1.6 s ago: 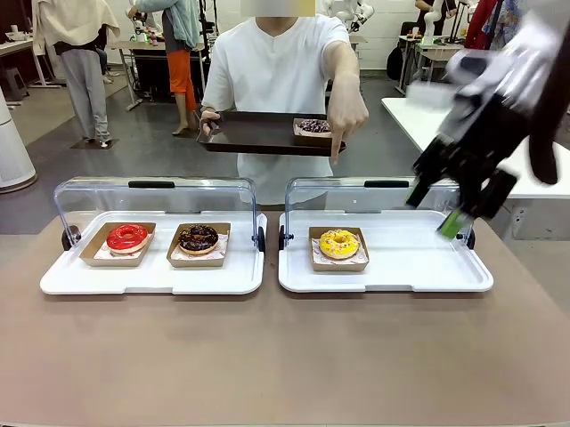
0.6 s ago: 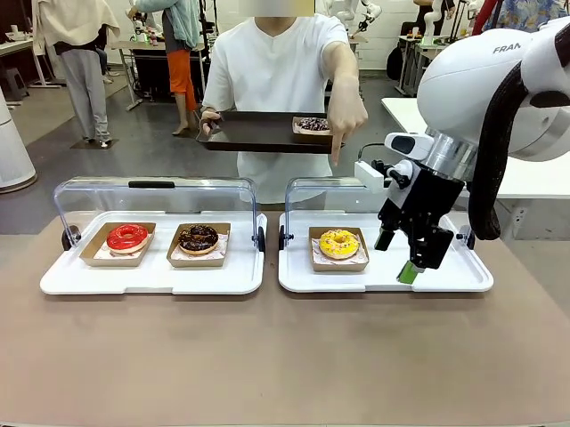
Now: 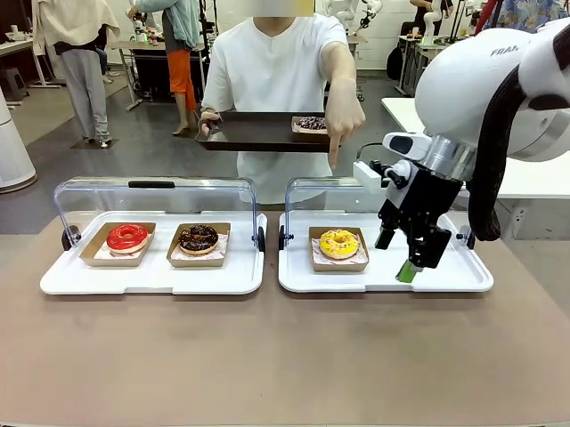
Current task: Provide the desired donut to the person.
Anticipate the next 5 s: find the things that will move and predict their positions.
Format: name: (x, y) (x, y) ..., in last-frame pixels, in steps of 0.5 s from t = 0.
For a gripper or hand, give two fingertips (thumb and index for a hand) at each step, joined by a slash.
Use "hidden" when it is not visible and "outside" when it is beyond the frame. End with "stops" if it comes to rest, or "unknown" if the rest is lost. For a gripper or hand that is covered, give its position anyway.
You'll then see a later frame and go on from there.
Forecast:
hand on the right: (329, 138)/(333, 168) (329, 138)/(333, 168) (329, 139)/(332, 168) (329, 139)/(333, 168) (331, 139)/(334, 168) (331, 139)/(335, 168) (332, 141)/(336, 169) (350, 129)/(350, 150) (369, 117)/(363, 132) (341, 120)/(347, 136) (339, 118)/(347, 134)
robot's right gripper: (380, 251)/(401, 281) (349, 249)/(357, 279) (329, 239)/(333, 265) (326, 236)/(329, 261) (324, 239)/(328, 265) (321, 250)/(325, 276) (320, 251)/(322, 278) (319, 255)/(321, 282) (320, 266)/(321, 280) (319, 271)/(320, 281) (317, 274)/(317, 275)

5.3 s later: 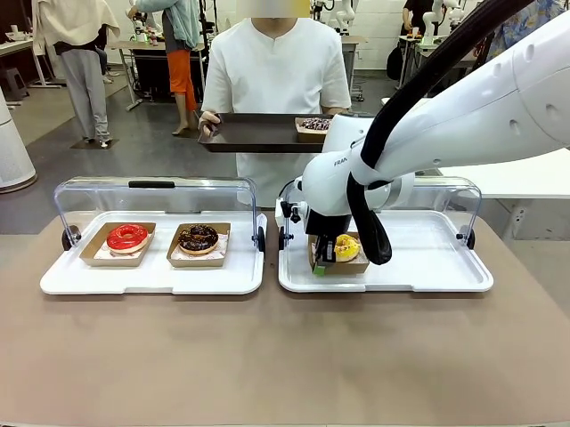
yellow donut in paper box: (339, 252) (348, 221) (356, 190) (359, 169) (356, 163) (352, 156) (351, 154) (350, 154) (322, 146) (282, 140) (269, 141)
dark serving tray: (274, 133) (274, 133) (273, 133) (273, 136) (273, 144) (273, 152) stops
white-sprinkled chocolate donut in paper box: (319, 130) (320, 130) (320, 129) (322, 132) (324, 140) (327, 148) (329, 152) (330, 153) stops
hand on the left: (219, 121)/(209, 135) (217, 121)/(207, 134) (216, 120)/(205, 132) (213, 122)/(202, 133) (210, 129)/(198, 140) (206, 135)/(193, 147) stops
hand on the right: (338, 116)/(348, 132) (339, 116)/(349, 131) (340, 116)/(349, 131) (342, 119)/(351, 133) (346, 125)/(355, 139) (349, 132)/(359, 145) (351, 134)/(361, 147) stops
robot's right gripper: (318, 273)/(318, 273) (333, 258)/(333, 258) (340, 228)/(340, 229) (331, 175)/(331, 176) (325, 172)/(325, 173) (325, 169)/(325, 169) (325, 169)/(326, 170) (325, 169)/(326, 170) (301, 161)/(301, 162) (254, 151)/(253, 151) (243, 147)/(243, 147)

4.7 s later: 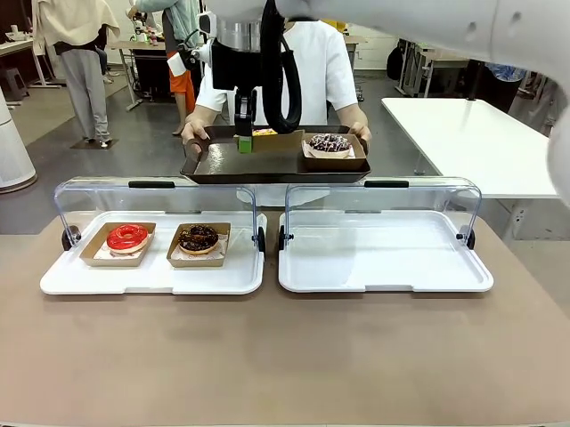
yellow donut in paper box: (268, 140) (270, 142) (272, 144) (274, 148) (272, 150) (269, 153) (267, 153) (264, 152) (259, 147) (257, 148) (265, 145)
dark serving tray: (276, 155) (276, 153) (275, 151) (278, 152) (276, 153) (274, 154) (272, 154) (269, 152) (264, 149) (261, 149) (268, 146)
white-sprinkled chocolate donut in paper box: (333, 151) (333, 149) (332, 147) (335, 148) (333, 149) (331, 150) (328, 150) (325, 149) (319, 145) (316, 146) (320, 142)
hand on the left: (208, 138)/(195, 149) (208, 137)/(195, 148) (208, 135)/(195, 147) (209, 136)/(198, 148) (208, 137)/(196, 148) (206, 138)/(194, 149) (204, 137)/(192, 149) (202, 136)/(190, 147) (198, 132)/(187, 144) (195, 132)/(184, 145) (203, 130)/(193, 144)
hand on the right: (351, 132)/(365, 145) (350, 130)/(365, 144) (350, 128)/(364, 142) (352, 129)/(366, 143) (350, 130)/(365, 144) (349, 130)/(363, 145) (346, 130)/(361, 144) (343, 129)/(358, 143) (336, 127)/(351, 140) (333, 127)/(347, 141) (337, 124)/(350, 137)
robot's right gripper: (245, 150)/(245, 151) (243, 147)/(243, 148) (249, 156)/(249, 156) (253, 158)/(251, 162) (254, 152)/(251, 165) (256, 145)/(251, 166) (256, 144)/(250, 166) (278, 118)/(277, 142) (347, 97)/(349, 121) (362, 128)/(364, 151) (360, 119)/(362, 142)

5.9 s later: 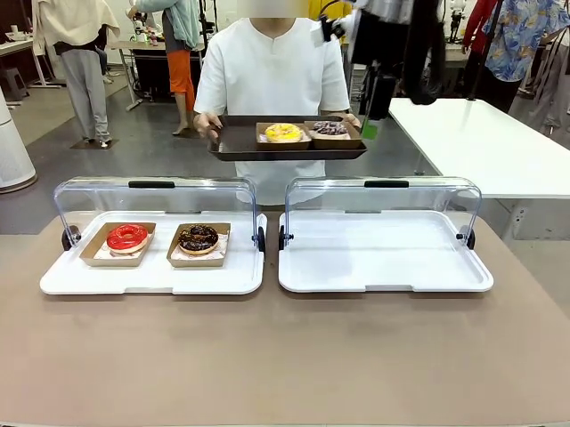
yellow donut in paper box: (283, 136) (351, 130) (406, 122) (438, 126) (468, 137) (487, 148) (492, 149) stops
dark serving tray: (285, 138) (346, 133) (398, 124) (431, 128) (461, 140) (477, 152) (483, 152) stops
white-sprinkled chocolate donut in paper box: (332, 134) (379, 121) (413, 112) (427, 115) (448, 127) (464, 136) (469, 138) stops
hand on the left: (221, 125)/(215, 141) (284, 129)/(286, 142) (357, 130)/(358, 141) (423, 145)/(416, 151) (469, 158)/(461, 165) (491, 170)/(488, 181) (500, 175)/(495, 183) stops
hand on the right: (346, 117)/(358, 127) (361, 110)/(375, 118) (386, 102)/(395, 105) (405, 108)/(400, 113) (424, 117)/(420, 124) (445, 124)/(438, 131) (455, 124)/(445, 130) stops
robot's right gripper: (368, 114)/(370, 136) (463, 114)/(467, 131) (499, 135)/(518, 146) (503, 135)/(523, 144) (499, 133)/(519, 145) (509, 152)/(524, 168) (522, 149)/(538, 166) (532, 140)/(554, 159) (534, 136)/(558, 156) stops

